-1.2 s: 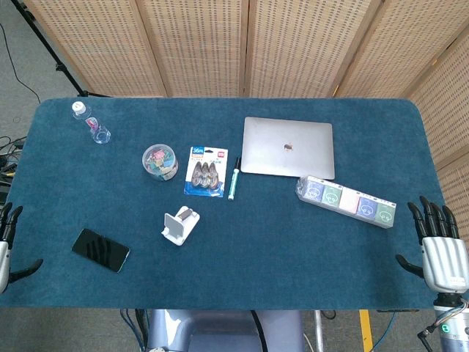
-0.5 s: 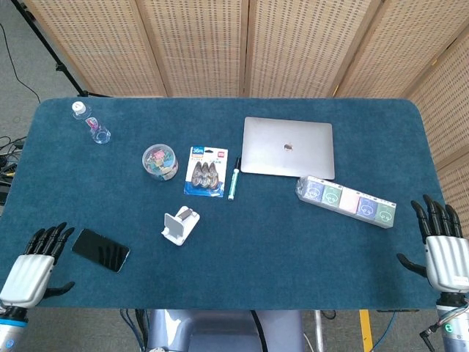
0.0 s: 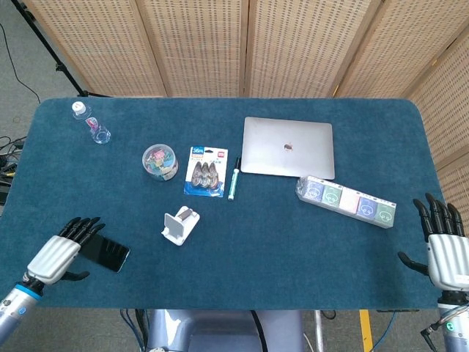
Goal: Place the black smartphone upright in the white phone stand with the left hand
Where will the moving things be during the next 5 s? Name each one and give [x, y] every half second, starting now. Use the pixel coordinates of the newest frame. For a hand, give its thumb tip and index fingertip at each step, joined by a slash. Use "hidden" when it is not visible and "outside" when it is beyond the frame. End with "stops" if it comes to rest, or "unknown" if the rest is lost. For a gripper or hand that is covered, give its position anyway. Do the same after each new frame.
black smartphone: [101, 250] [101, 250] [101, 250] [101, 250] [101, 250] [101, 251] [100, 244] [106, 223] [136, 208] [163, 208] [173, 211]
left robot hand: [89, 274]/[105, 224] [101, 275]/[124, 231] [101, 273]/[125, 232] [100, 272]/[122, 236] [101, 272]/[123, 238] [103, 271]/[122, 239] [97, 264]/[111, 229] [93, 241]/[105, 204] [129, 208]/[149, 201] [153, 211]/[177, 208] [162, 215]/[190, 215]
right robot hand: [399, 252]/[414, 199] [399, 252]/[414, 199] [399, 252]/[415, 199] [399, 253]/[414, 200] [398, 253]/[413, 200] [397, 254]/[412, 201] [397, 254]/[412, 201] [398, 253]/[414, 200] [404, 250]/[421, 198] [410, 248]/[428, 196] [412, 248]/[430, 196]

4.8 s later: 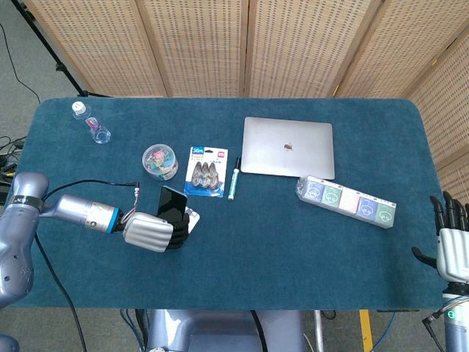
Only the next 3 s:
black smartphone: [170, 213] [176, 209] [178, 207] [180, 204] [180, 209] [179, 214] [179, 217]
left robot hand: [160, 215]/[184, 214] [162, 214]/[194, 216] [162, 211]/[196, 218] [164, 210]/[198, 214] [166, 213]/[200, 216] stops

